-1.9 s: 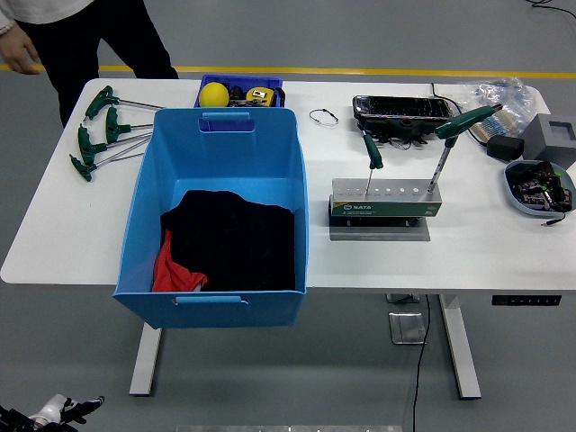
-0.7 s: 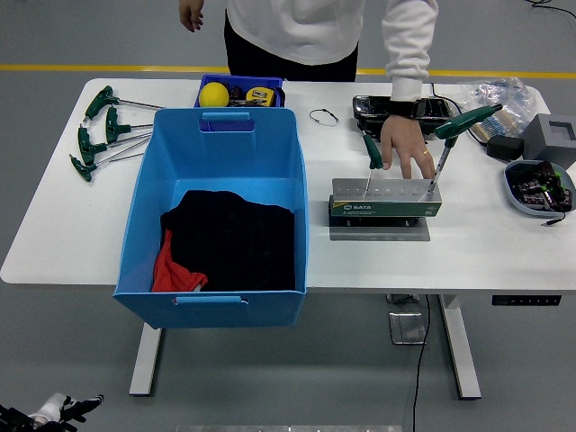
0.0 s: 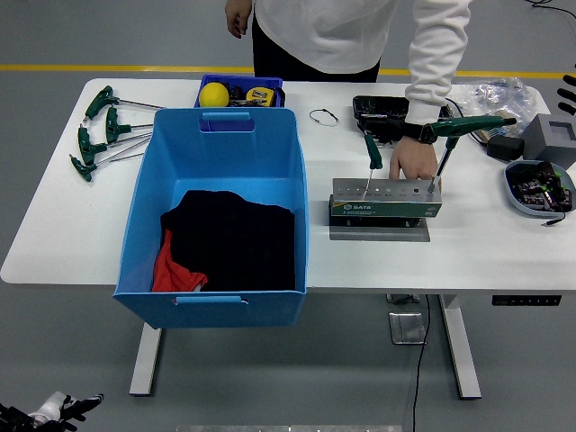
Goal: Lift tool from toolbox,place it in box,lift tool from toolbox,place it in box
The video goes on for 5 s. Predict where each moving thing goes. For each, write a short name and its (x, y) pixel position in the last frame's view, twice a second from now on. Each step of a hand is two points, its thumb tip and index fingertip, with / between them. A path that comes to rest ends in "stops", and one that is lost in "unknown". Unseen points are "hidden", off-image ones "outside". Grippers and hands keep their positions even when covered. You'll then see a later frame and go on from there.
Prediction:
large green T-handle hex key: (459, 144) (460, 144) (459, 144) (457, 144) (457, 144) (457, 144) (457, 144) (455, 143) (452, 139) (449, 130) (453, 104)
right robot hand: (572, 121)/(563, 77) (535, 48)/(532, 24) (447, 140)/(451, 90) (432, 155)/(436, 110) (436, 155)/(444, 112) (433, 156)/(451, 116) (429, 155)/(453, 118) (424, 150)/(451, 116) (423, 148)/(448, 112) (424, 140)/(449, 103) (429, 113)/(457, 74)
left robot hand: (85, 419)/(104, 396) (85, 419)/(104, 395) (85, 420)/(104, 397) (87, 418)/(105, 394) (89, 414)/(106, 390) (89, 411)/(106, 388) (89, 410)/(106, 387) (90, 408)/(107, 385) (90, 409)/(108, 386) (87, 415)/(105, 392) (83, 419)/(101, 395)
human hand on the left: (245, 31)/(241, 38) (253, 41)/(250, 49) stops
human hand on the right: (393, 183)/(410, 192) (392, 184)/(409, 193) (392, 184)/(409, 193) (390, 184)/(408, 193) (390, 184)/(408, 193) (390, 184)/(408, 193) (390, 184)/(408, 193) (391, 184)/(409, 193) (387, 182)/(406, 191) (385, 181)/(404, 190) (381, 180)/(400, 189)

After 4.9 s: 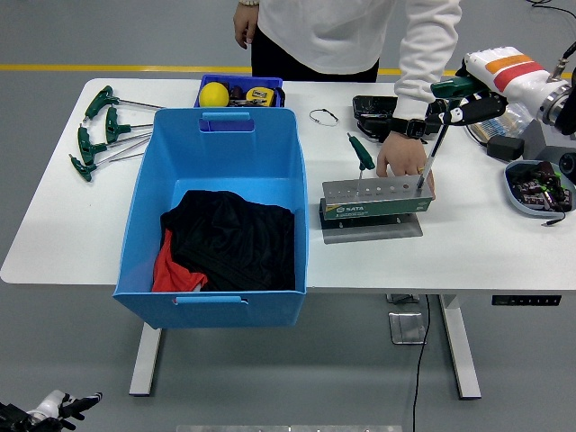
large green T-handle hex key: (451, 110) (464, 83) (466, 52) (409, 51) (285, 119) (255, 185) (251, 204) (248, 210) (241, 219) (228, 228) (202, 256)
right robot hand: (426, 120)/(453, 80) (444, 87)/(472, 49) (449, 49)/(477, 15) (387, 46)/(420, 11) (259, 118)/(281, 77) (232, 184)/(248, 149) (238, 203)/(244, 169) (243, 216)/(241, 178) (240, 226)/(236, 187) (224, 228)/(225, 192) (209, 226)/(207, 191)
human hand on the left: (249, 41)/(246, 49) (249, 41)/(246, 49) (248, 43)/(244, 50) (239, 55)/(236, 63) (236, 57)/(234, 64) (236, 57)/(234, 64) (240, 45)/(237, 51) (243, 42)/(240, 48) stops
human hand on the right: (382, 180)/(400, 189) (381, 179)/(400, 188) (384, 171)/(404, 179) (326, 24)/(308, 28) (364, 117)/(372, 124) (354, 104)/(367, 121) (337, 149)/(347, 166) outside outside outside (332, 180)/(347, 189)

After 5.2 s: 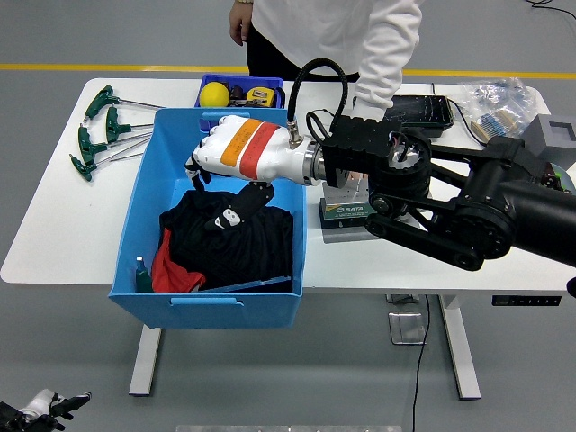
small green T-handle hex key: (363, 165) (365, 166) (365, 166) (364, 166) (363, 166) (361, 168) (363, 171) (363, 172) (357, 170) (349, 155) (339, 119)
grey and green metal tool rack: (374, 208) (374, 208) (374, 208) (374, 208) (374, 208) (374, 208) (375, 207) (374, 207) (368, 205) (361, 204) (360, 201)
right robot hand: (205, 226)/(200, 191) (232, 194)/(220, 152) (278, 179)/(275, 142) (310, 186)/(313, 153) (335, 191)/(344, 162) (342, 199)/(356, 170) (348, 205)/(363, 174) (349, 207)/(364, 175) (341, 205)/(357, 172) (326, 180)/(346, 148) (310, 139)/(335, 106)
human hand on the left: (245, 40)/(241, 46) (245, 40)/(241, 46) (245, 40)/(241, 46) (245, 40)/(241, 46) (245, 40)/(241, 46) (243, 36)/(240, 42) (239, 20)/(235, 27) outside outside outside outside
human hand on the right: (332, 180)/(347, 189) (333, 179)/(347, 188) (333, 179)/(347, 188) (333, 179)/(347, 188) (334, 179)/(347, 188) (334, 179)/(347, 188) (335, 179)/(348, 188) (336, 179)/(347, 187) (330, 178)/(342, 187) (325, 176)/(336, 184) (326, 171)/(335, 180)

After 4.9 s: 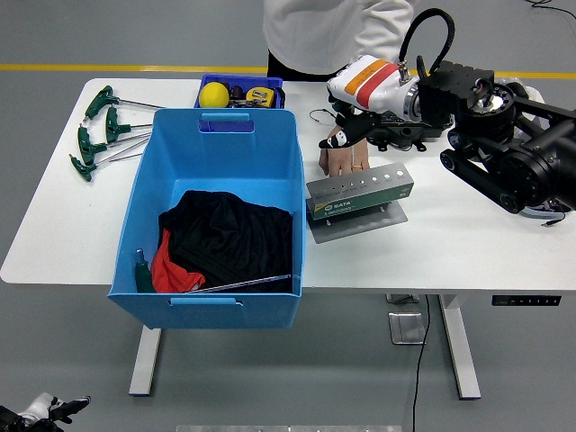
small green T-handle hex key: (347, 125) (308, 96) (233, 130) (236, 212) (245, 264) (256, 269) stops
right robot hand: (319, 145)/(342, 112) (275, 116)/(306, 83) (202, 157)/(229, 117) (212, 218)/(208, 173) (224, 241)/(197, 184) (290, 165)/(268, 109) (449, 90)/(435, 48) (561, 129)/(542, 75) (565, 176)/(561, 118) (559, 187)/(560, 120) (551, 191)/(547, 112)
left robot hand: (71, 421)/(90, 398) (70, 425)/(89, 401) (68, 428)/(87, 405) (69, 429)/(88, 406) (70, 428)/(89, 405) (68, 427)/(88, 404) (68, 429)/(88, 407) (73, 430)/(92, 410) (77, 430)/(96, 412) (82, 430)/(100, 411) (84, 430)/(103, 410)
human hand on the left: outside (241, 2)/(239, 6) outside outside (29, 58)/(18, 72) outside outside outside outside outside outside
human hand on the right: (325, 174)/(334, 182) (332, 159)/(340, 173) (273, 65)/(284, 83) outside outside outside outside outside outside outside outside

